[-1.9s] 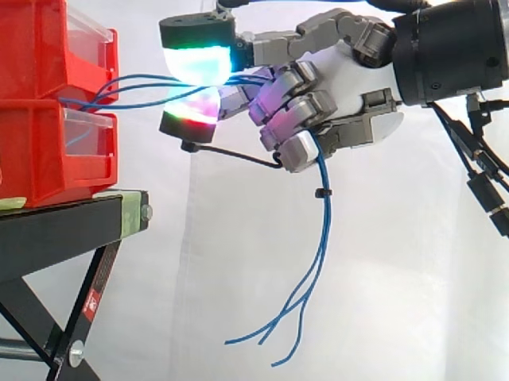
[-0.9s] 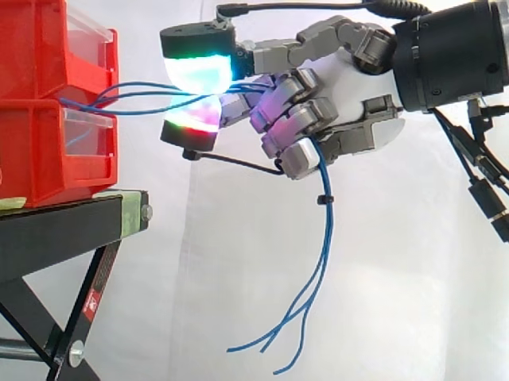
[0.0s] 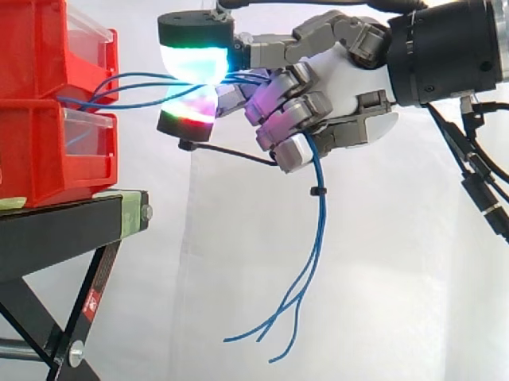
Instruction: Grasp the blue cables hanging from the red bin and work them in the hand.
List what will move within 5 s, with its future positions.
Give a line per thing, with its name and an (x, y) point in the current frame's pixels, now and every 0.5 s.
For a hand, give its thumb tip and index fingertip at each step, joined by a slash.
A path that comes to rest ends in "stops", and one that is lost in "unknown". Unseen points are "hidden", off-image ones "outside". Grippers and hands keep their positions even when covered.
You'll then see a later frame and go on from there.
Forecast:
blue cable bundle: (315, 153) (316, 156) (329, 154) (329, 154) (324, 156) (326, 156) (328, 157) (323, 160) (322, 166) (311, 200) (308, 211)
five-fingered robot hand: (186, 76)/(188, 94) (186, 81)/(180, 99) (184, 77)/(157, 100) (183, 56)/(170, 92) (181, 64)/(177, 84) (183, 71)/(175, 88) (185, 77)/(173, 91) (200, 78)/(169, 91) (183, 80)/(166, 98) (179, 100)/(170, 128) (183, 94)/(173, 133)

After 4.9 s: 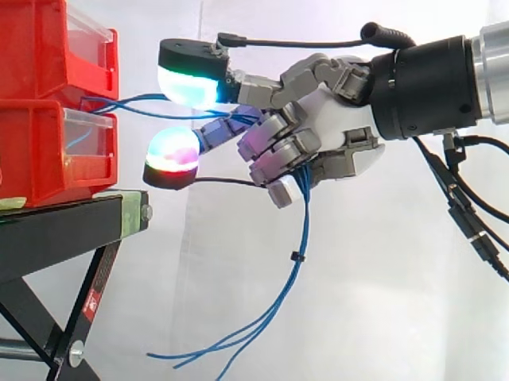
blue cable bundle: (307, 214) (313, 198) (318, 161) stops
five-fingered robot hand: (181, 98)/(170, 137) (193, 81)/(186, 118) (198, 63)/(192, 95) (196, 76)/(189, 98) (193, 83)/(186, 98) (191, 66)/(188, 95) (194, 86)/(192, 101) (196, 90)/(189, 105) (193, 73)/(187, 97) (193, 72)/(187, 93) (195, 64)/(190, 91)

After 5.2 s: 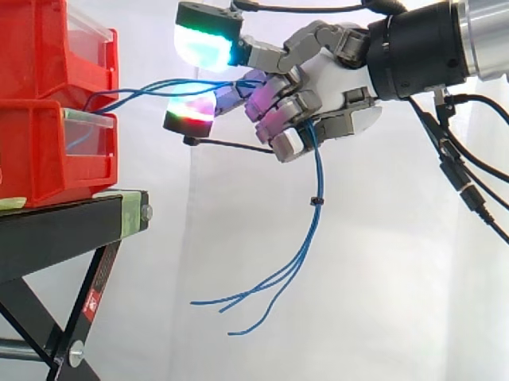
blue cable bundle: (319, 162) (317, 162) (316, 163) (318, 161) (315, 161) (314, 158) (313, 157) (312, 157) (311, 156) (307, 153) (305, 151)
five-fingered robot hand: (196, 61)/(191, 90) (192, 83)/(188, 96) (193, 90)/(188, 100) (189, 71)/(186, 94) (190, 79)/(184, 95) (192, 83)/(181, 95) (191, 84)/(176, 94) (193, 86)/(171, 93) (198, 94)/(169, 93) (198, 93)/(167, 90) (198, 91)/(163, 78)

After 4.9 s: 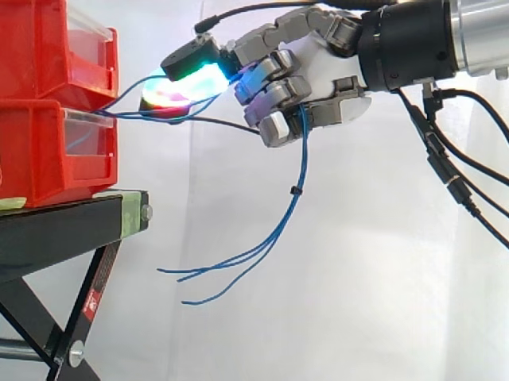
blue cable bundle: (305, 151) (305, 151) (303, 151) (303, 151) (304, 150) (305, 150) (305, 149) (304, 149) (298, 147) (288, 146) (285, 146)
five-fingered robot hand: (198, 90)/(163, 79) (200, 91)/(161, 75) (198, 91)/(161, 64) (197, 89)/(162, 67) (191, 72)/(169, 63) (185, 55)/(176, 60) (179, 43)/(181, 57) (176, 44)/(178, 57) (166, 34)/(166, 48) (146, 9)/(140, 24) (141, 4)/(133, 19)

